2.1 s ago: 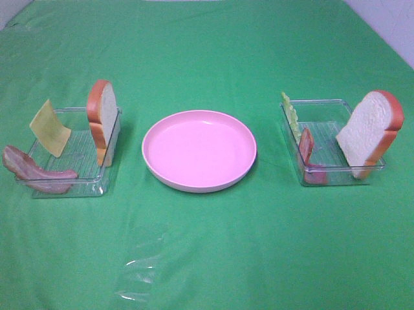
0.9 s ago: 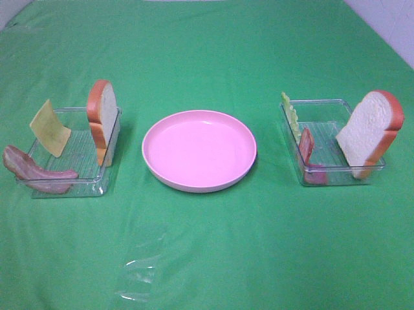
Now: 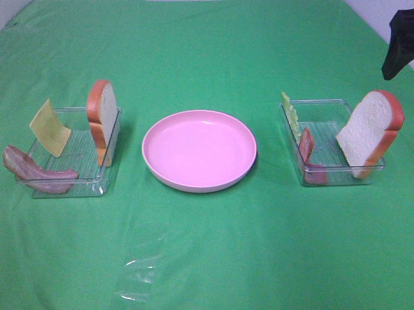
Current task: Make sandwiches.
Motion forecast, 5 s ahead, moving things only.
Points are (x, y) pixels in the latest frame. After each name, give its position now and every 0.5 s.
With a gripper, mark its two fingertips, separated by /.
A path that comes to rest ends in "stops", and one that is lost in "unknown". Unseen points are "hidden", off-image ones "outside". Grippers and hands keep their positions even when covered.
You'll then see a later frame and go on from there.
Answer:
white bread slice: (369, 134) (369, 134) (368, 134) (362, 118) (353, 71) (304, 48) (191, 75) (185, 121) (184, 127) (192, 131) (204, 145)
right gripper: (386, 79)/(413, 81) (358, 118)/(412, 115) (362, 127)/(400, 118) (361, 109)/(383, 102) (355, 58)/(377, 51) (307, 34)/(330, 27) (192, 66)/(215, 59) (185, 113)/(205, 107) (184, 119)/(204, 113) (176, 121)/(220, 117) (192, 113)/(243, 102)

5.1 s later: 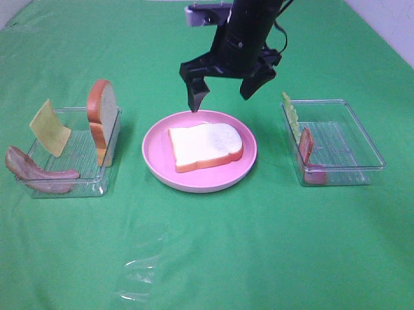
green lettuce leaf: (292, 121) (292, 121) (292, 121) (292, 121) (292, 121) (292, 121) (295, 121) (296, 118) (298, 100) (308, 62) (304, 43)
right gripper: (194, 112)/(246, 99) (220, 60)/(274, 41) (243, 64)/(297, 47) (263, 96)/(317, 85) (266, 117)/(319, 110) (268, 120)/(314, 115) (284, 119)/(302, 115) (291, 116)/(298, 114) (295, 99)/(301, 96) (306, 59)/(311, 57) (302, 39)/(308, 37)

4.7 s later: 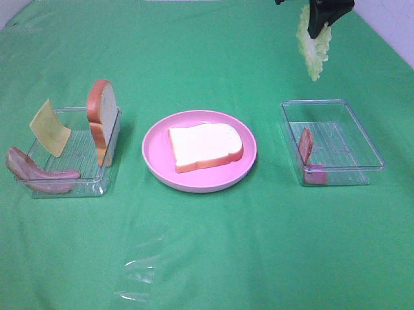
green lettuce leaf: (314, 42) (293, 45) (238, 59) (189, 87) (174, 120) (187, 134) (193, 136) (197, 137) (201, 139) stops
right gripper: (312, 38)/(318, 36) (291, 41)/(296, 38) (235, 55)/(240, 52) (186, 85)/(191, 82) (171, 117)/(176, 115) (191, 129)/(195, 126) (201, 132)/(205, 129) (201, 134)/(215, 128) (198, 137)/(239, 119) (218, 117)/(268, 92) (261, 108)/(318, 84)

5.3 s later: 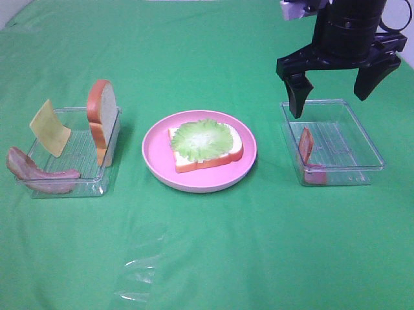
reddish bacon strip: (309, 157) (309, 157) (309, 157) (309, 157) (310, 157) (310, 157) (310, 113) (285, 88) (243, 91) (202, 101) (159, 116)
right gripper: (296, 118)/(361, 100) (284, 128)/(346, 115) (274, 154)/(333, 142) (278, 160)/(327, 152) (298, 158)/(315, 154) (307, 156)/(313, 154) (308, 107)/(313, 105) (283, 80)/(288, 78) (240, 82)/(245, 80) (199, 92)/(205, 90) (160, 108)/(165, 107)

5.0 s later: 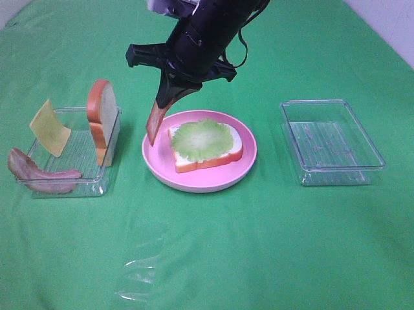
reddish bacon strip: (159, 116) (196, 110) (207, 123) (216, 127) (219, 131) (228, 138) stops
right gripper: (160, 108)/(165, 107) (196, 108)/(200, 106) (204, 127)/(208, 125) (219, 128)/(224, 126) (221, 132)/(237, 129) (210, 132)/(252, 121) (214, 123)/(261, 105) (235, 124)/(282, 99) (357, 165)/(398, 145) outside outside

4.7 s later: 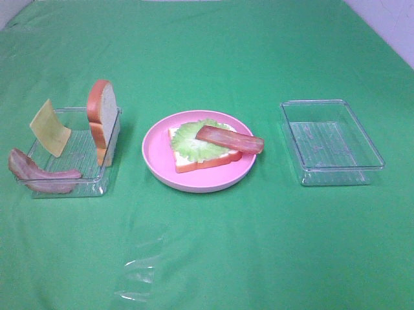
left gripper: outside outside outside outside outside outside outside (30, 155)/(0, 158) (37, 157)/(0, 159) (47, 161)/(0, 164) (48, 166)/(0, 169)

